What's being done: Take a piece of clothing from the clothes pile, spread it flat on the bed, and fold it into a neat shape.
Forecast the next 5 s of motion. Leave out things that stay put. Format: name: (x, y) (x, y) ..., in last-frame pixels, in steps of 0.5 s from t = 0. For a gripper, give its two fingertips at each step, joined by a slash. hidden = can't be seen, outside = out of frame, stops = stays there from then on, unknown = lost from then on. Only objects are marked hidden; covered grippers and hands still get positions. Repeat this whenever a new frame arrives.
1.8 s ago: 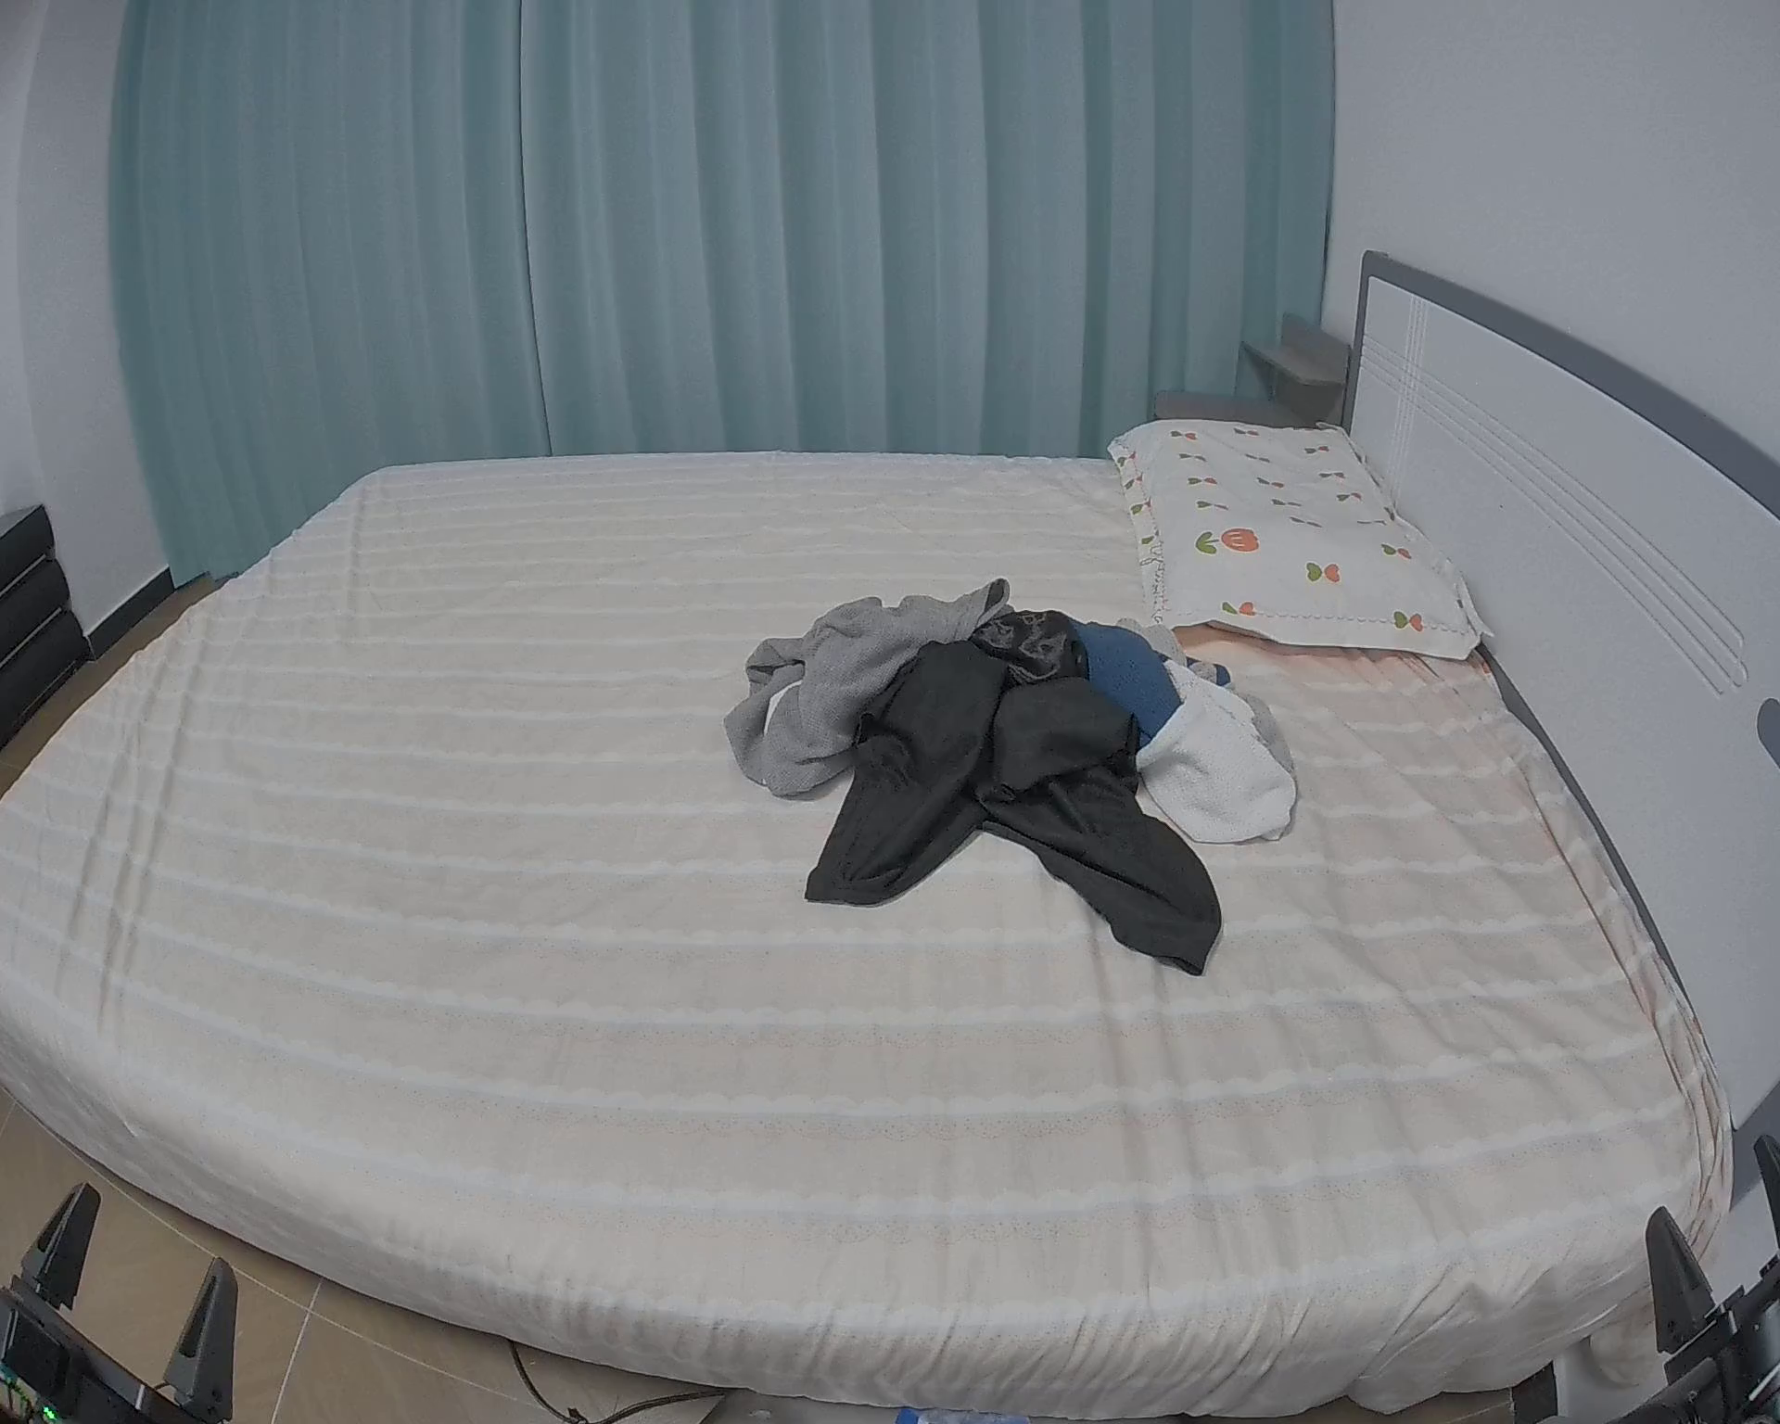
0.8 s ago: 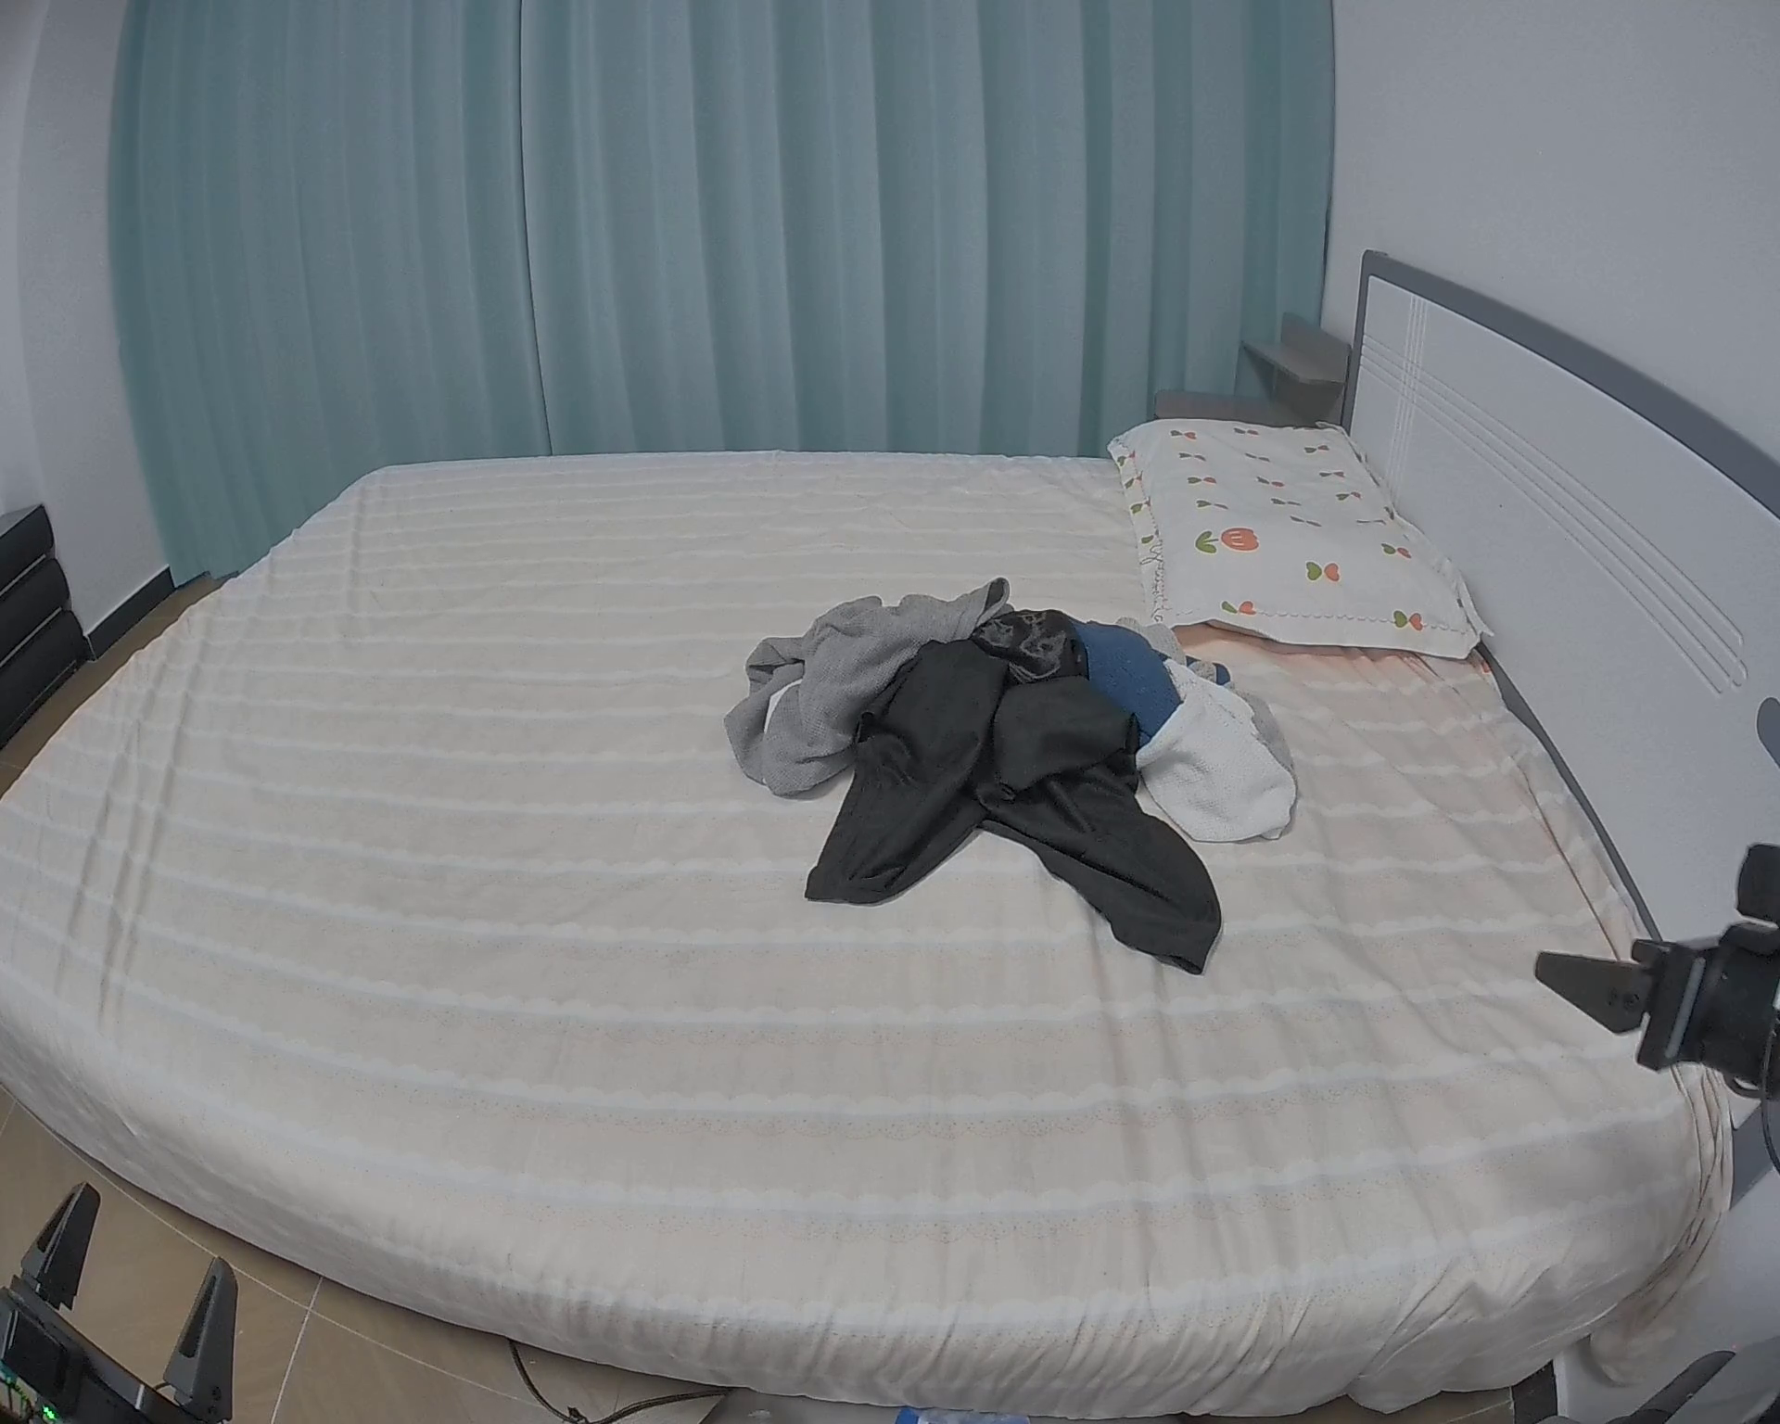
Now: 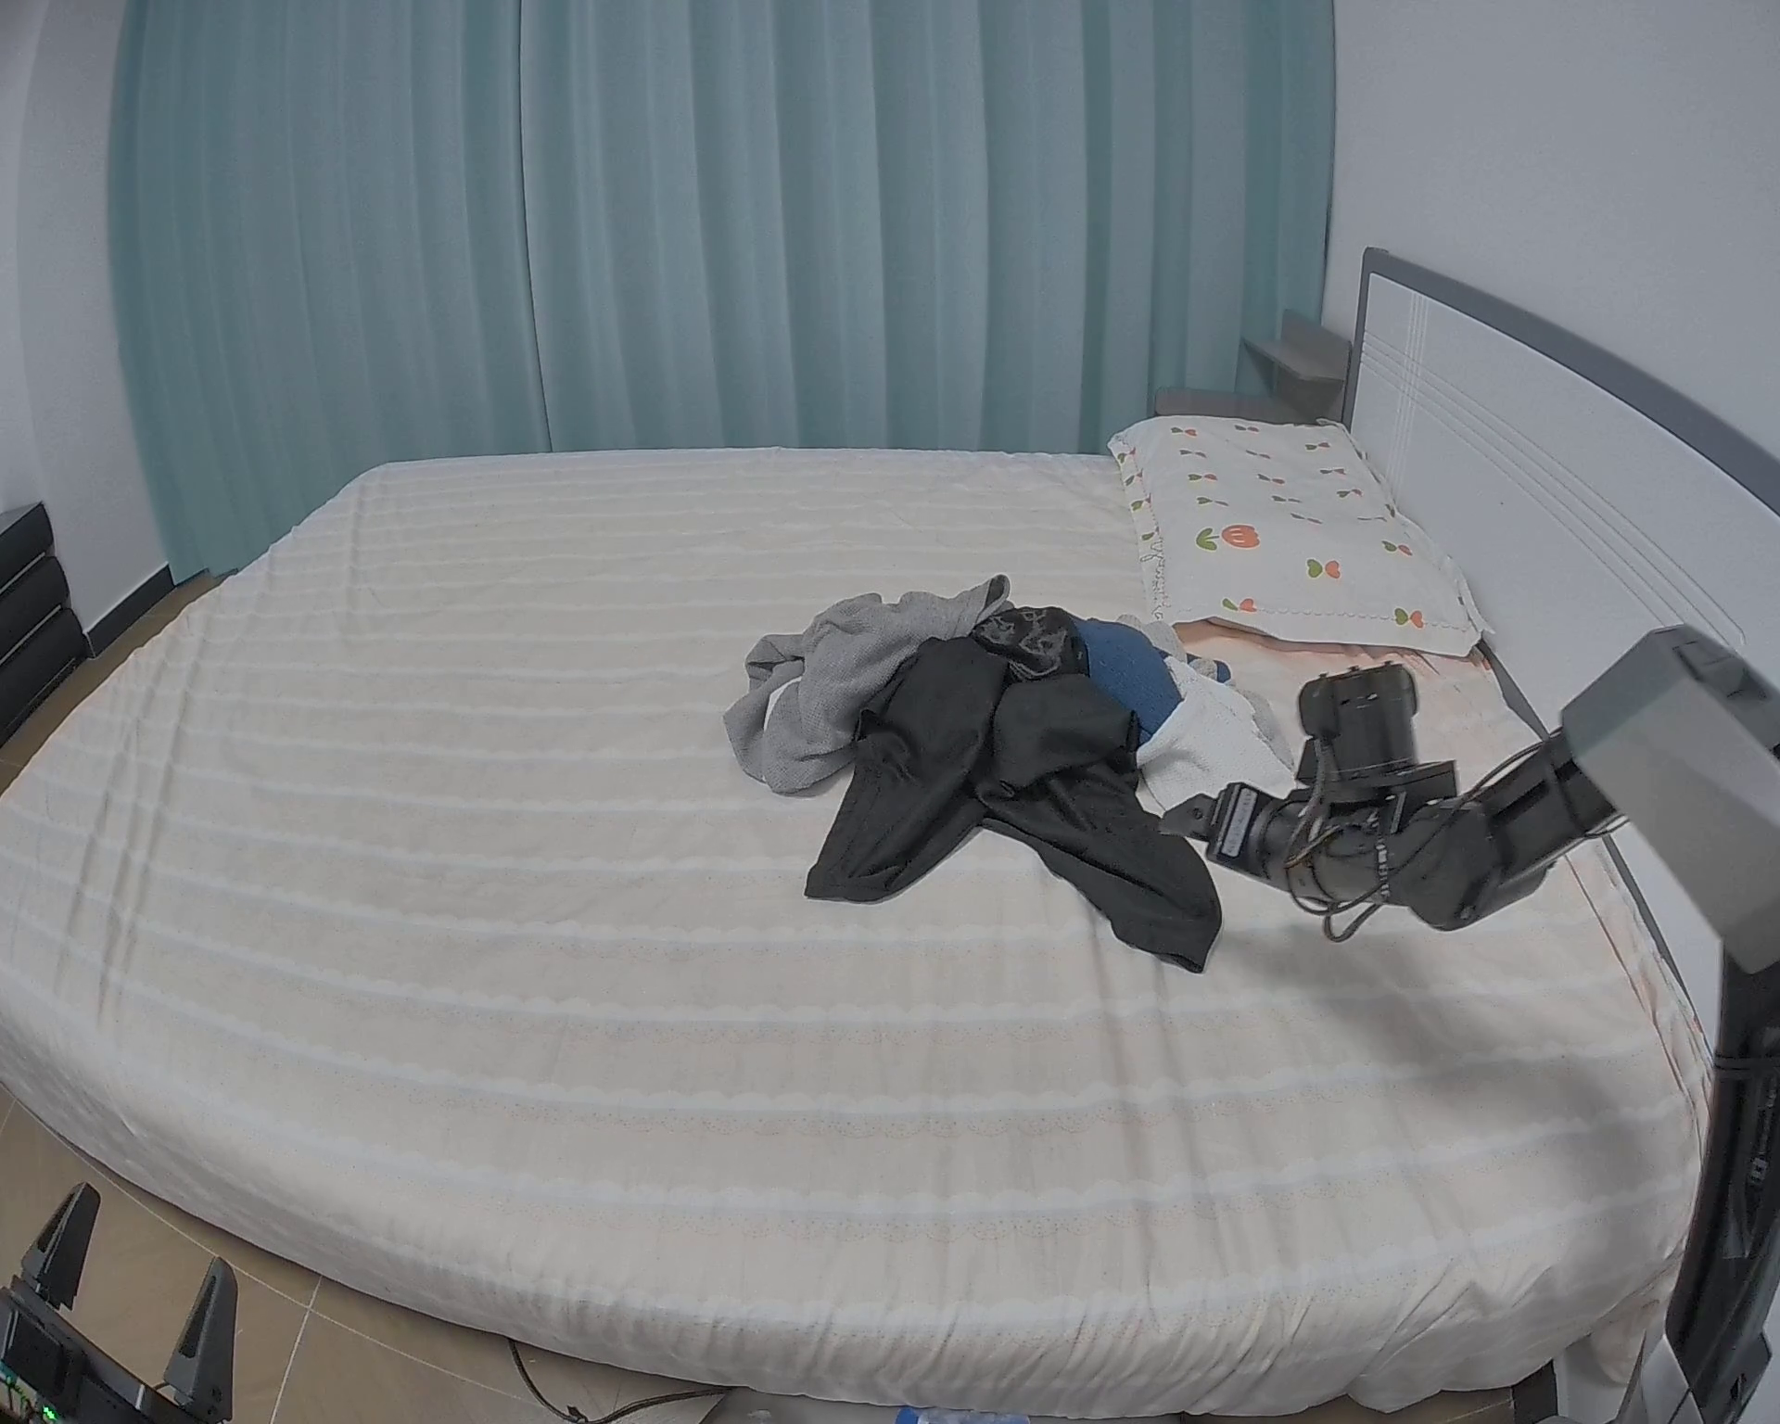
black T-shirt: (1012, 787) (1012, 787) (1012, 787) (1012, 787) (1016, 795) (1029, 810) (1068, 840) (1125, 834) (1149, 834) (1146, 854) (1142, 873)
robot's left gripper: (96, 1191)/(223, 1264) (96, 1191)/(223, 1264) (95, 1191)/(223, 1264) (96, 1191)/(223, 1264) (96, 1190)/(223, 1264) (96, 1191)/(223, 1264) (96, 1191)/(223, 1264) (97, 1191)/(226, 1266) (33, 1088)/(141, 1169) (196, 1038)/(319, 1086) (387, 1018)/(514, 1054)
robot's right gripper: (1172, 815)/(1274, 858) (1112, 856)/(1207, 900) (1140, 851)/(1234, 894) (1121, 857)/(1209, 899) (1167, 887)/(1173, 891) (1199, 897)/(1204, 903) (1252, 799)/(1255, 805) (1305, 658)/(1307, 665) (1340, 611)/(1342, 618) (1343, 629)/(1346, 636) (1343, 643)/(1345, 650)

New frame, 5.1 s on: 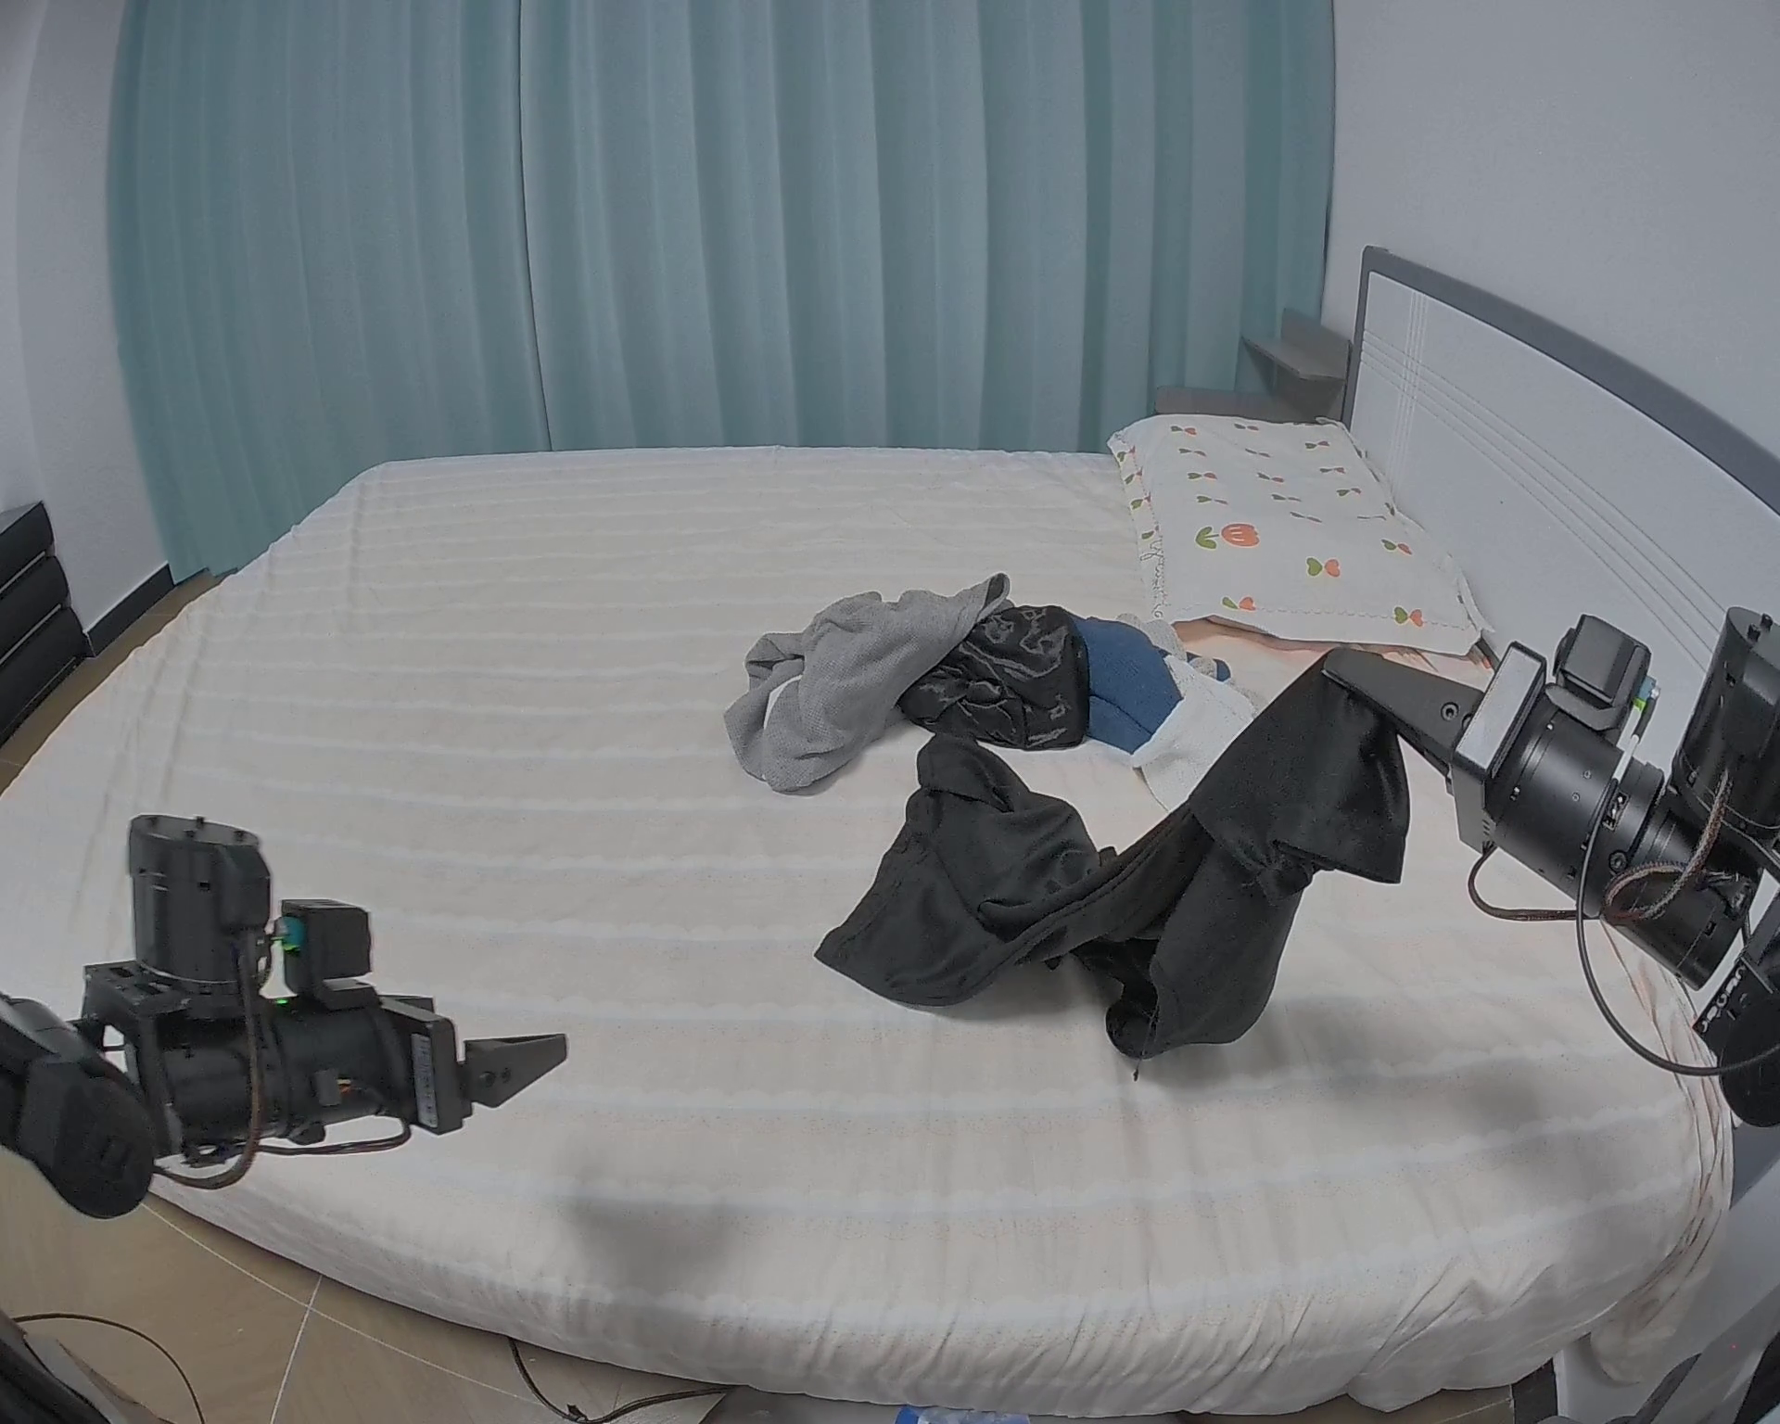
black T-shirt: (1143, 873) (1157, 821) (1165, 798) (1165, 797) (1165, 795) (1123, 861) (1068, 872) (991, 982) (982, 998) stops
robot's left gripper: (430, 1009)/(558, 1046) (646, 1006)/(777, 1052) (753, 965)/(877, 1009) (826, 941)/(943, 981) (870, 929)/(880, 931) (824, 910)/(832, 910) (660, 709)/(669, 703) (604, 906)/(612, 900) (612, 1006)/(620, 1002) (611, 1009)/(619, 1005) (627, 1023)/(636, 1019)
robot's right gripper: (1346, 643)/(1348, 649) (1338, 566)/(1340, 574) (1320, 520)/(1322, 527) (1321, 503)/(1323, 512) (1329, 513)/(1331, 521) (1302, 662)/(1305, 668) (1331, 581)/(1335, 587) (1307, 807)/(1311, 812) (1275, 860)/(1280, 864) (1271, 871)/(1276, 875) (1263, 882)/(1268, 886)

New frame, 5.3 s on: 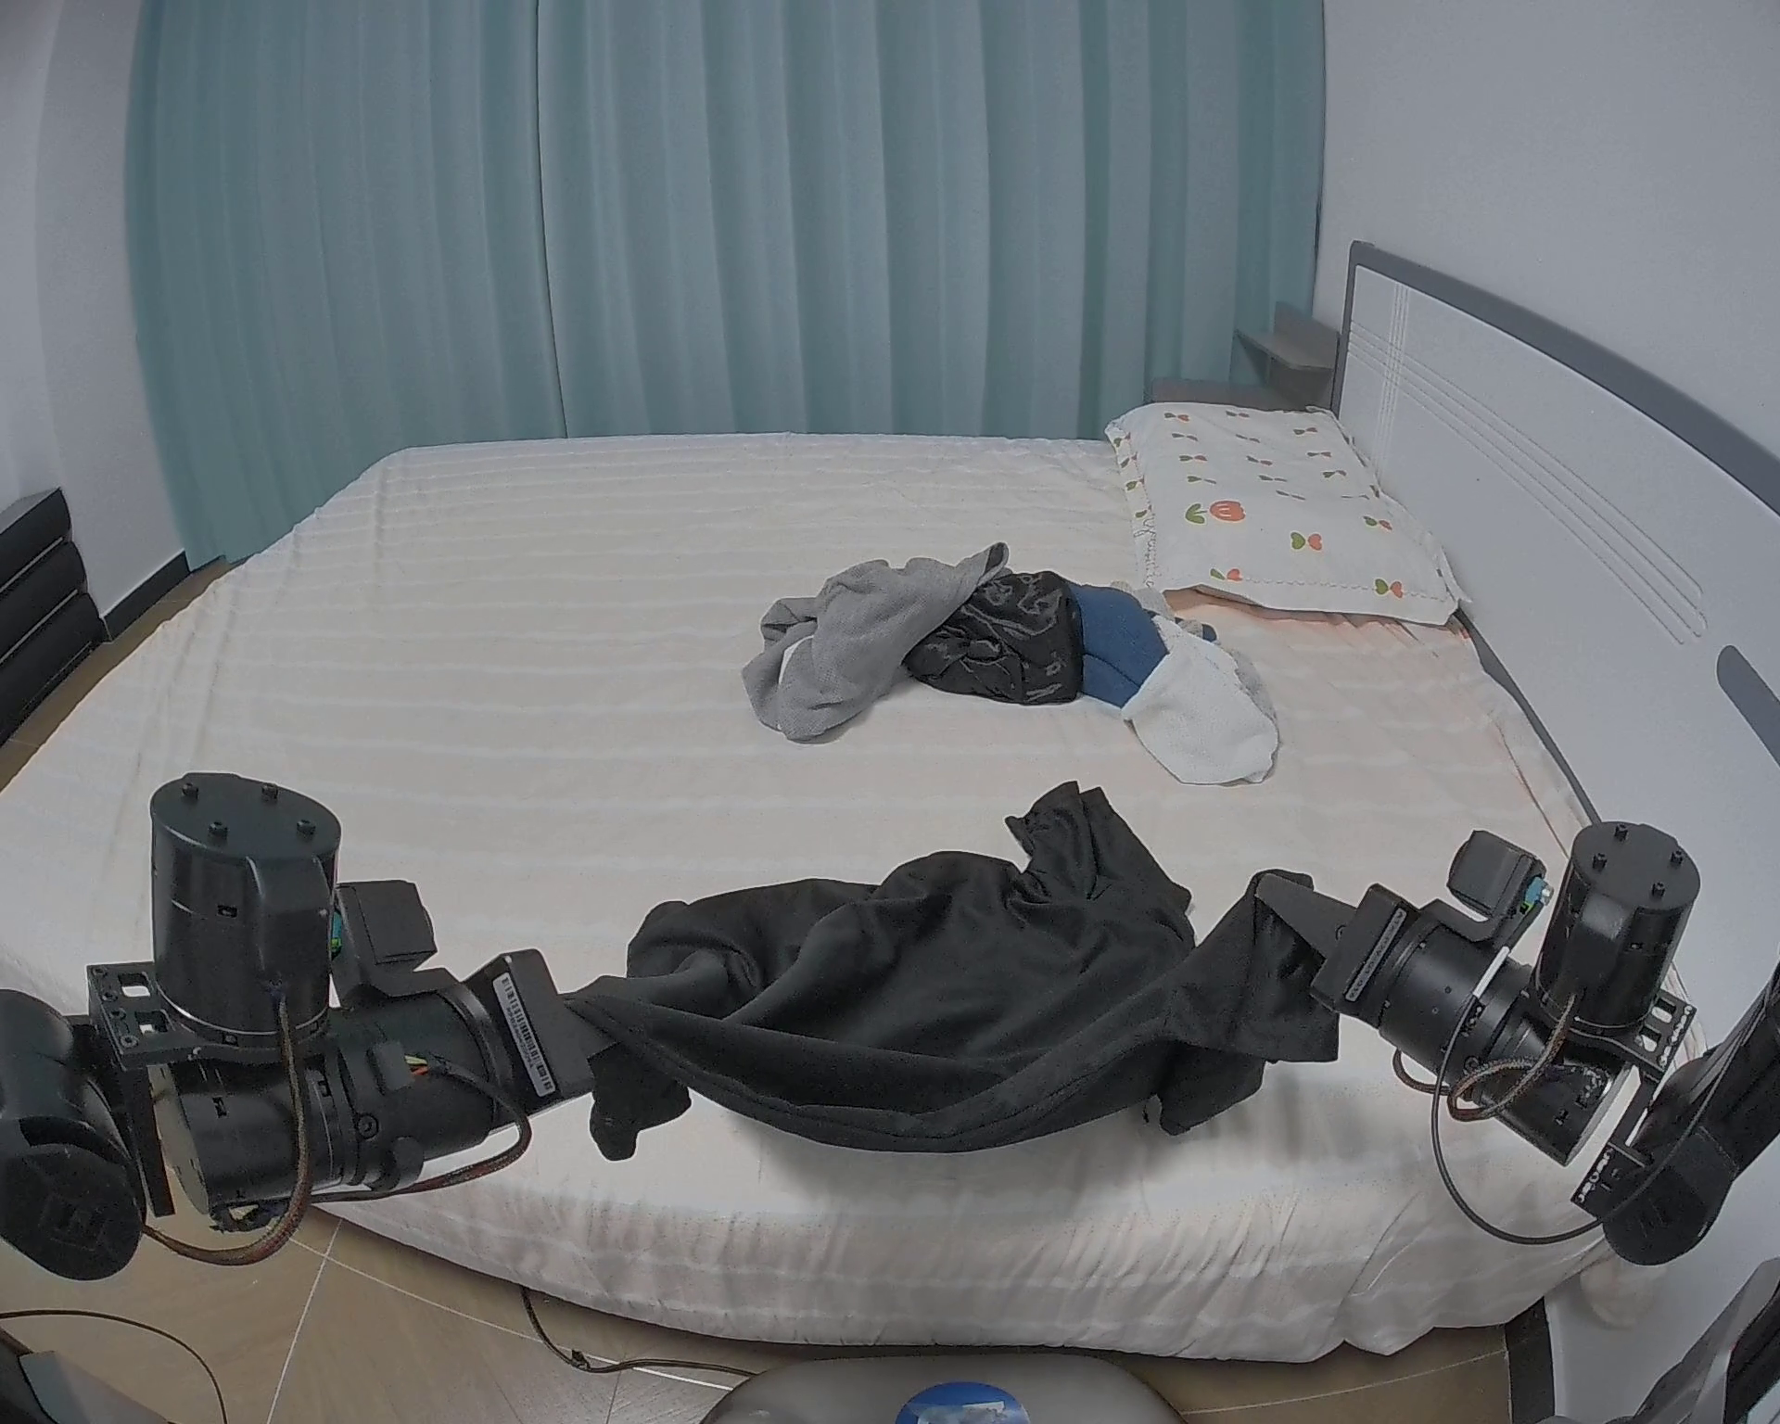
black T-shirt: (971, 987) (1010, 989) (1035, 986) (1039, 995) (1044, 1011) (1048, 1016) (1052, 1023) (1054, 1025) (1018, 975) (971, 874) (950, 764)
robot's left gripper: (623, 1022)/(631, 1018) (619, 1017)/(628, 1013) (618, 1014)/(626, 1009) (614, 1011)/(622, 1007) (614, 1012)/(623, 1007) (608, 1005)/(617, 1000) (608, 999)/(616, 994) (608, 1002)/(616, 997) (582, 973)/(590, 968) (490, 835)/(497, 828) (466, 623)/(473, 613)
robot's right gripper: (1274, 871)/(1280, 874) (1299, 847)/(1305, 850) (1330, 812)/(1337, 816) (1325, 808)/(1332, 812) (1324, 801)/(1331, 804) (1322, 799)/(1328, 802) (1323, 800)/(1329, 803) (1324, 801)/(1331, 805) (1362, 751)/(1369, 756) (1495, 554)/(1500, 561) (1503, 235)/(1510, 244)

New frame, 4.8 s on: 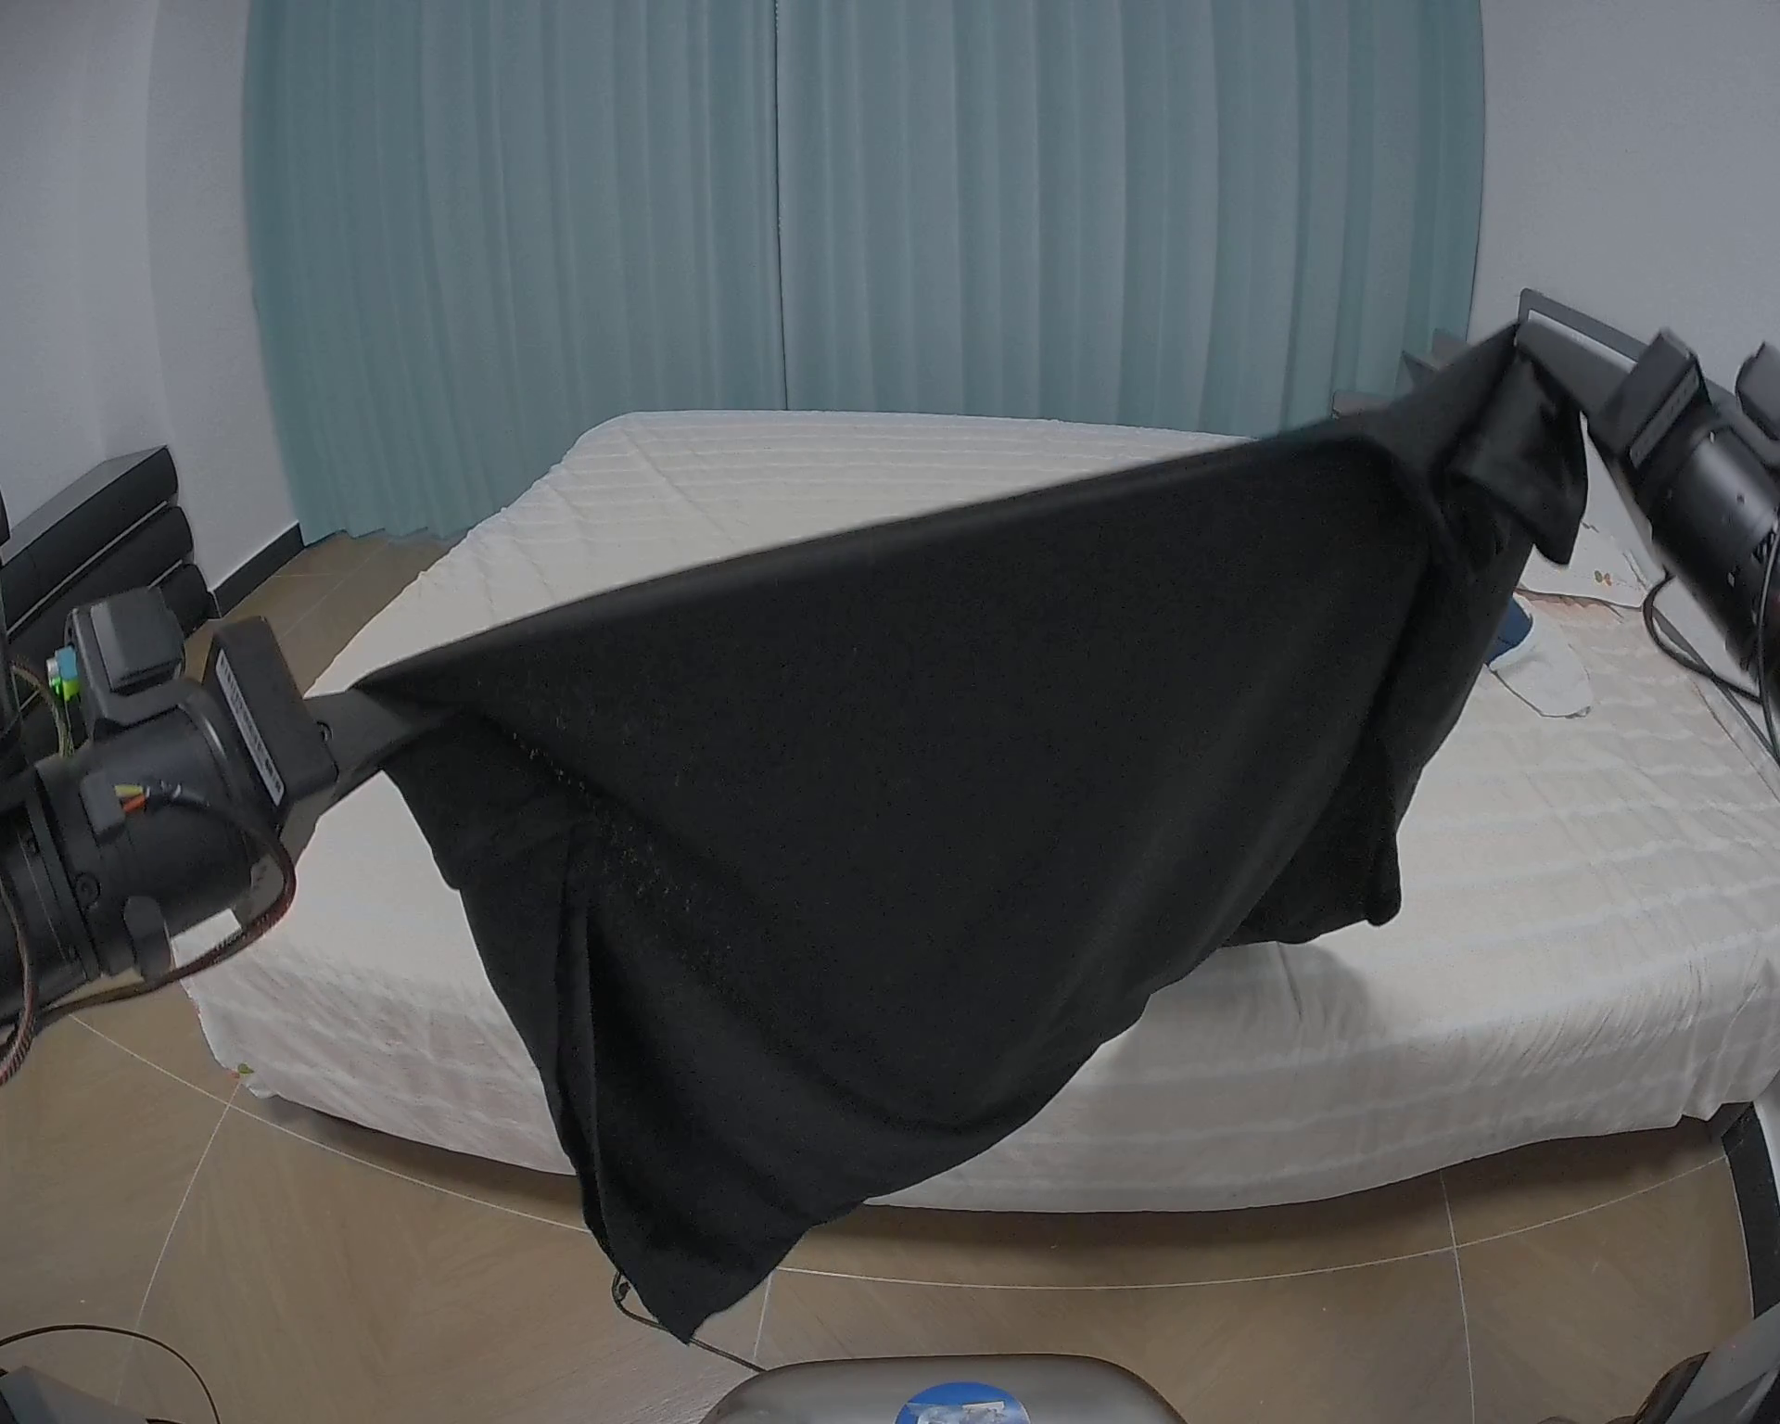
black T-shirt: (937, 770) (968, 754) (980, 857) (984, 939) (982, 1007) (982, 1032) (982, 1043) stops
robot's left gripper: (443, 704)/(449, 695) (537, 565)/(544, 556) (619, 605)/(626, 599) (688, 684)/(695, 679) (711, 745)/(738, 725) (608, 841)/(695, 776) (584, 937)/(662, 852) (584, 994)/(647, 888) (587, 1034)/(649, 930) stops
robot's right gripper: (1544, 308)/(1549, 317) (1417, 301)/(1424, 308) (1338, 410)/(1344, 415) (1291, 579)/(1298, 584) (1262, 674)/(1290, 691) (1262, 704)/(1338, 767) (1291, 733)/(1356, 809) (1253, 893)/(1343, 938) (1264, 966)/(1369, 970) (1294, 985)/(1399, 979) (1397, 938)/(1492, 948)

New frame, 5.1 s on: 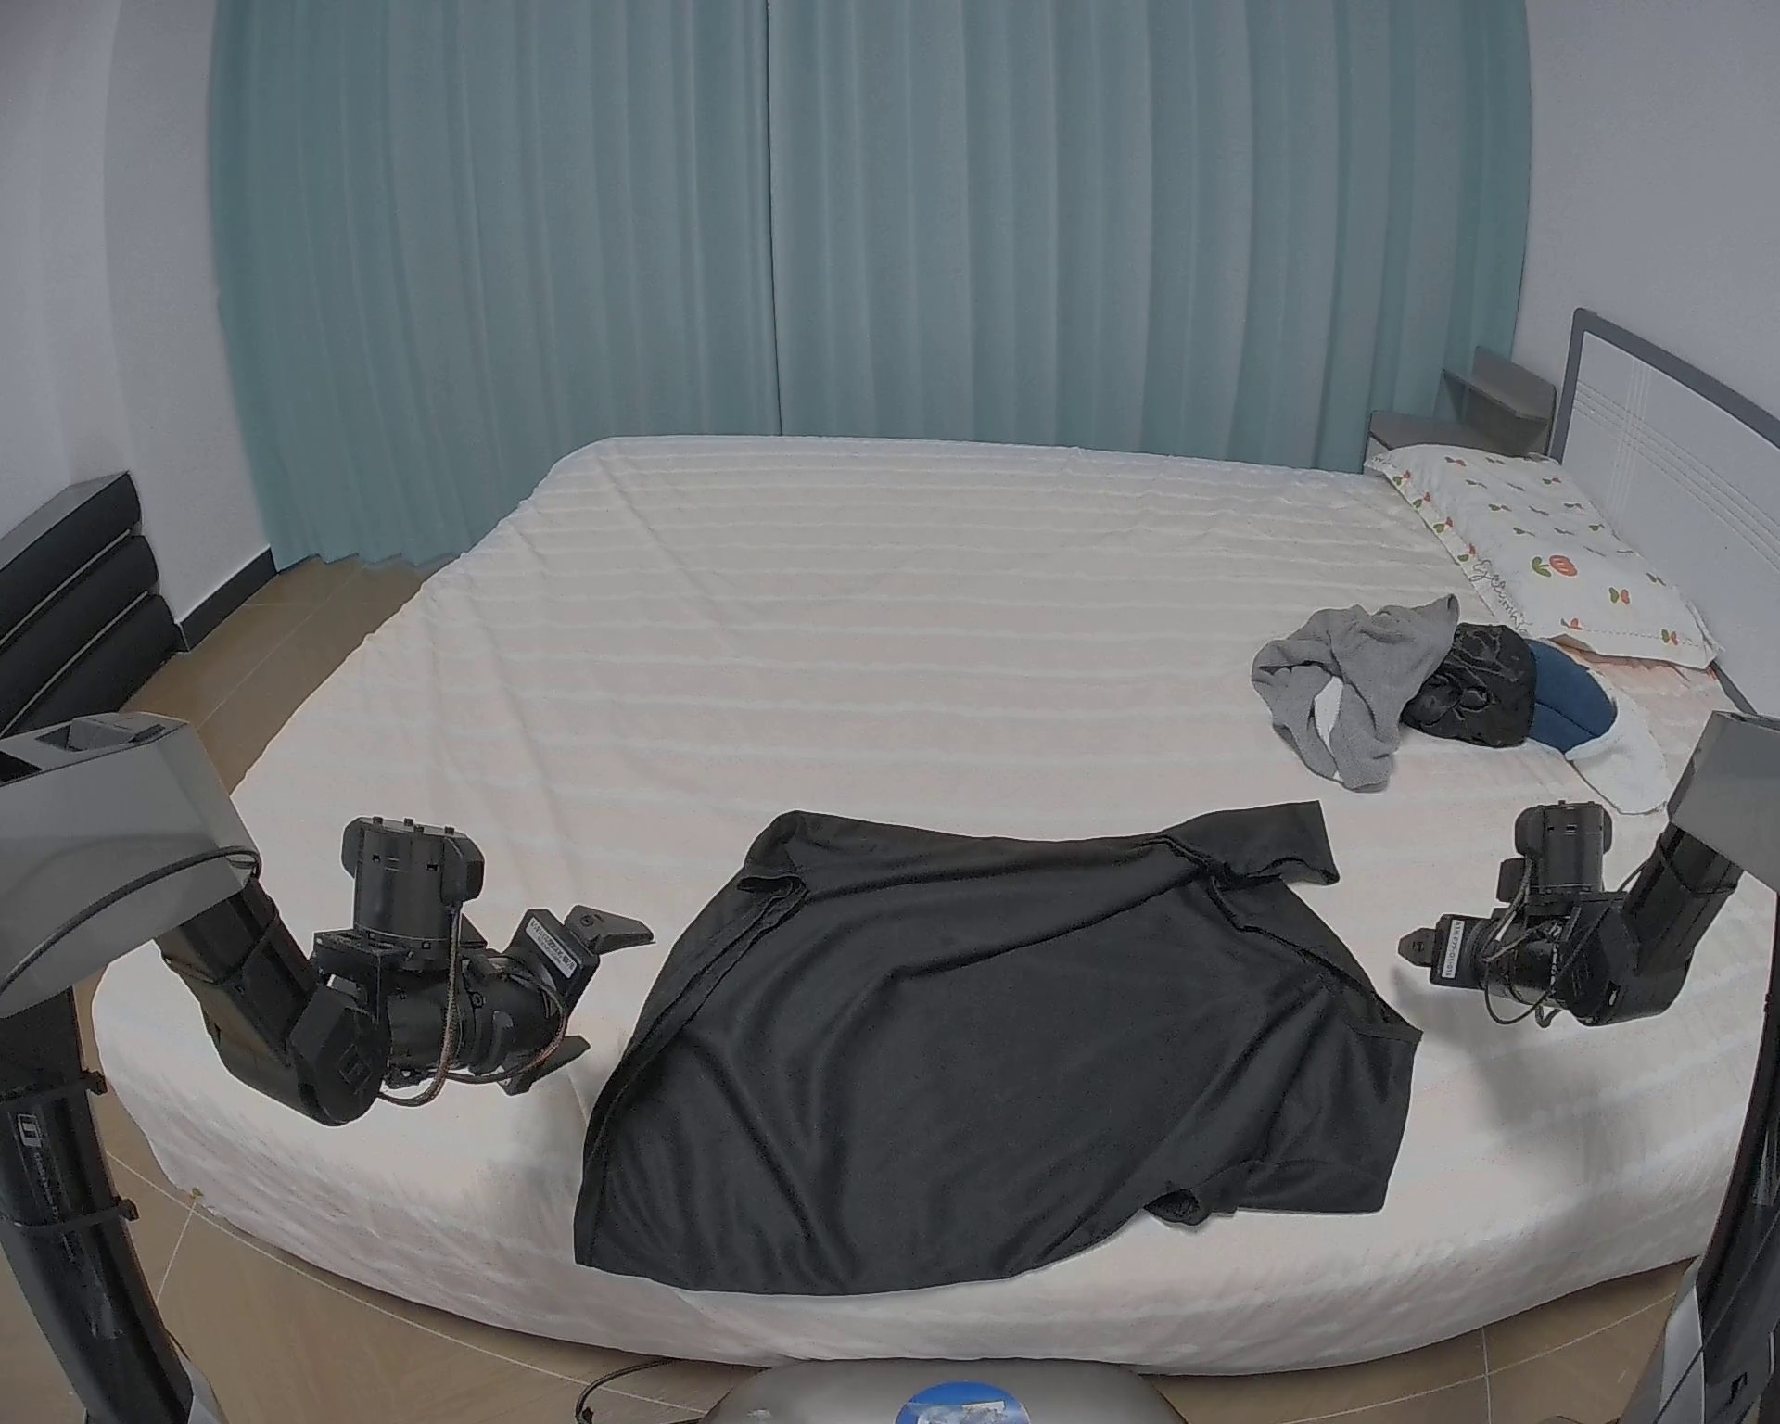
black T-shirt: (993, 1046) (993, 1046) (993, 1046) (987, 993) (982, 951) (982, 950) (979, 946) (968, 937) (954, 923) stops
robot's left gripper: (584, 1041)/(646, 937) (586, 1042)/(648, 939) (586, 1043)/(649, 940) (582, 1062)/(653, 969) stops
robot's right gripper: (1407, 935)/(1499, 947) (1356, 973)/(1445, 993) (1328, 983)/(1409, 1032) (1326, 999)/(1398, 1055) (1313, 1003)/(1382, 1058) (1327, 1022)/(1349, 1039) (1338, 998)/(1342, 1001) (1329, 858)/(1333, 861) (1284, 775)/(1288, 778) (1226, 793)/(1301, 850) (1232, 891)/(1301, 947)

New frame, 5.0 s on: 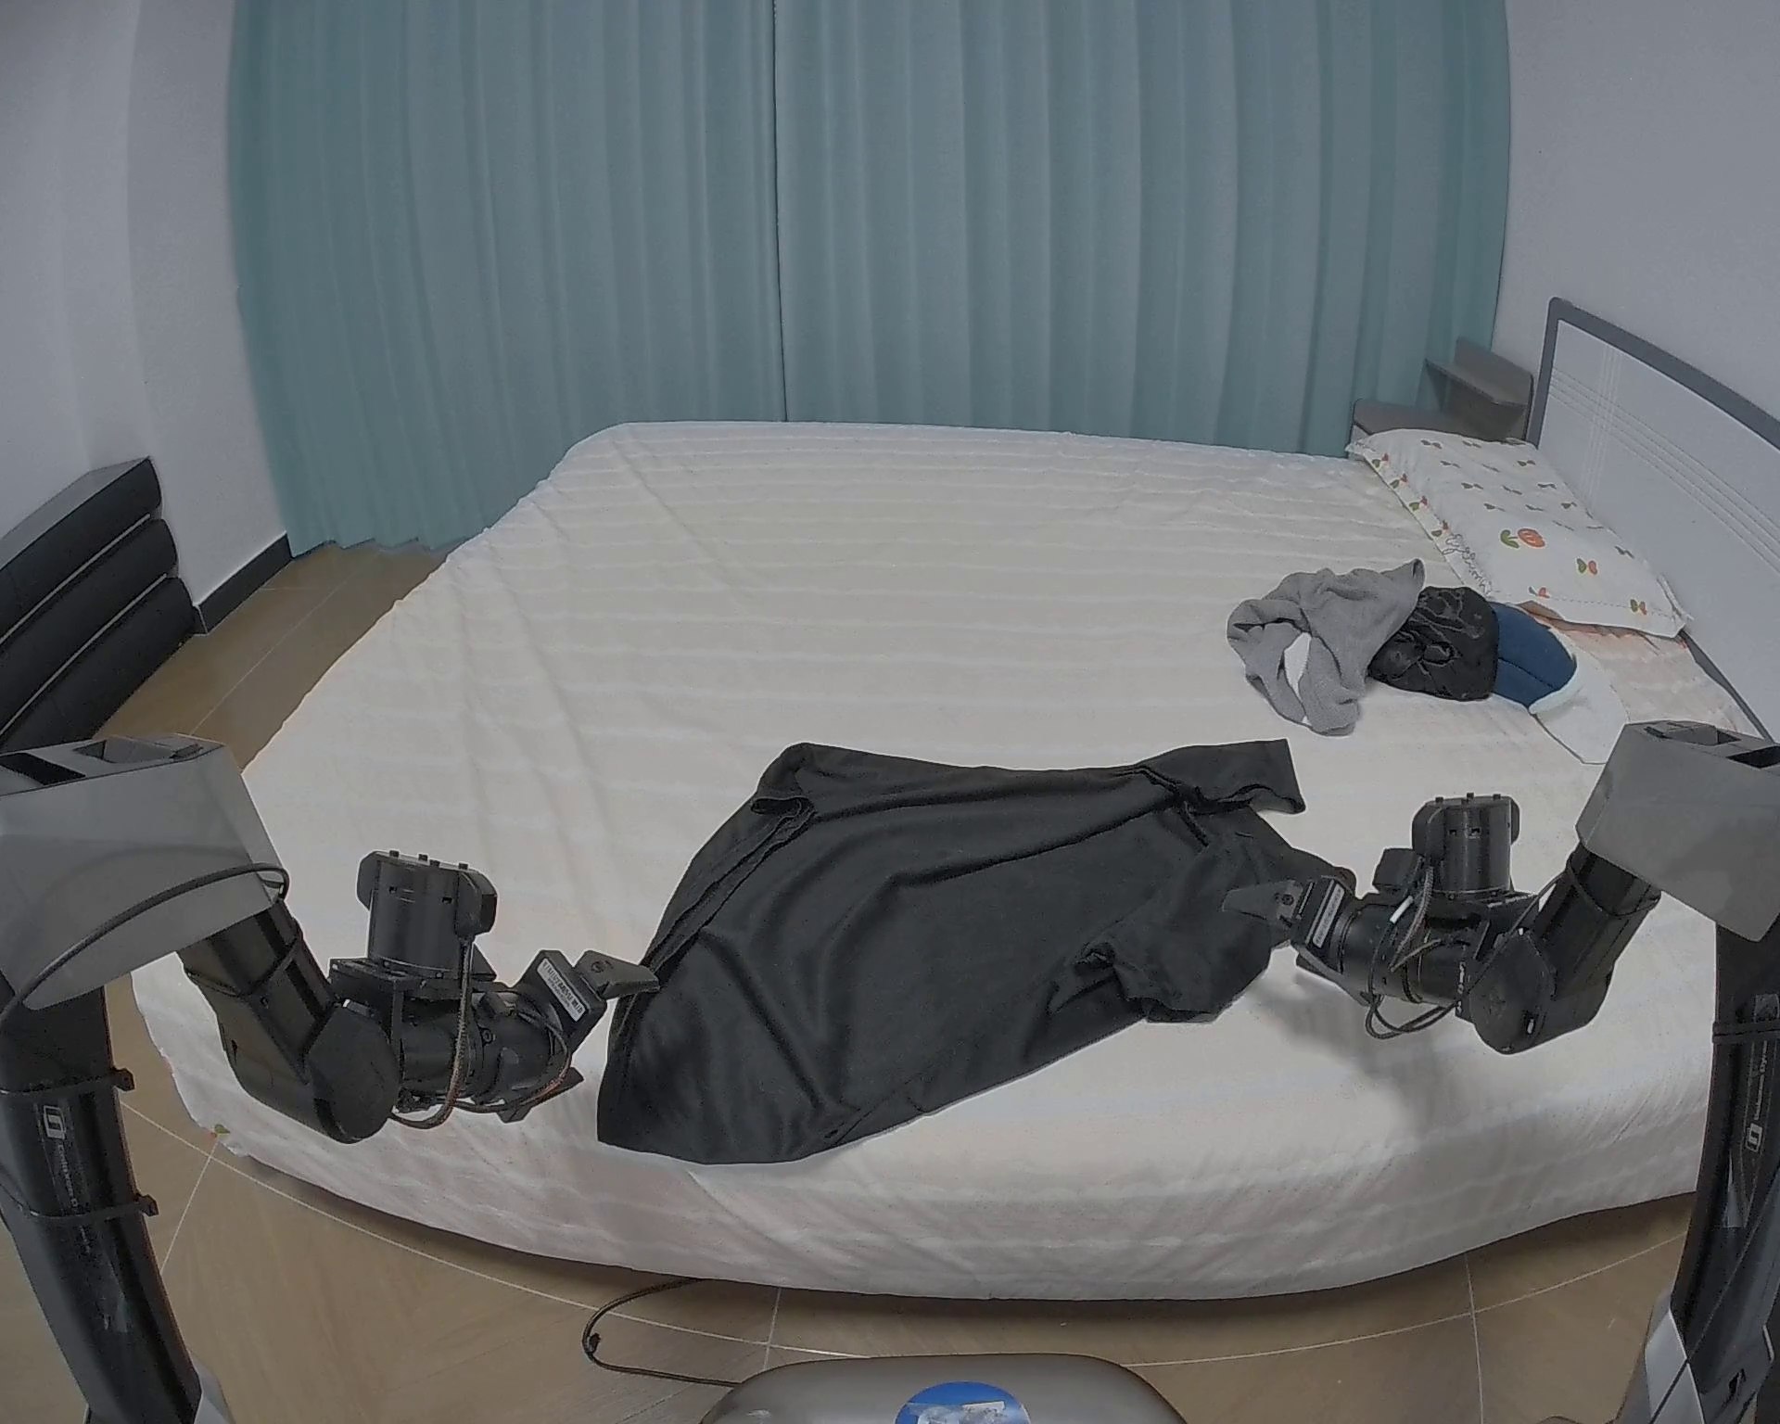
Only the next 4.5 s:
black T-shirt: (960, 923) (960, 923) (960, 923) (960, 923) (960, 923) (973, 934) (996, 959) (1007, 968) (1007, 968) (1007, 987)
robot's left gripper: (578, 1073)/(651, 983) (579, 1072)/(651, 982) (579, 1072)/(651, 982) (579, 1072)/(651, 982) (578, 1071)/(649, 981) (578, 1072)/(649, 981) (578, 1072)/(650, 981) (577, 1069)/(647, 977) (561, 1047)/(630, 952) (551, 1045)/(618, 949)
robot's right gripper: (1232, 891)/(1301, 947) (1221, 933)/(1290, 988) (1206, 914)/(1275, 968) (1185, 917)/(1258, 968) (1227, 949)/(1232, 952) (1283, 964)/(1287, 967) (1377, 1075)/(1383, 1078) (1373, 1042)/(1457, 1073) (1306, 946)/(1381, 1009) (1304, 925)/(1379, 983)

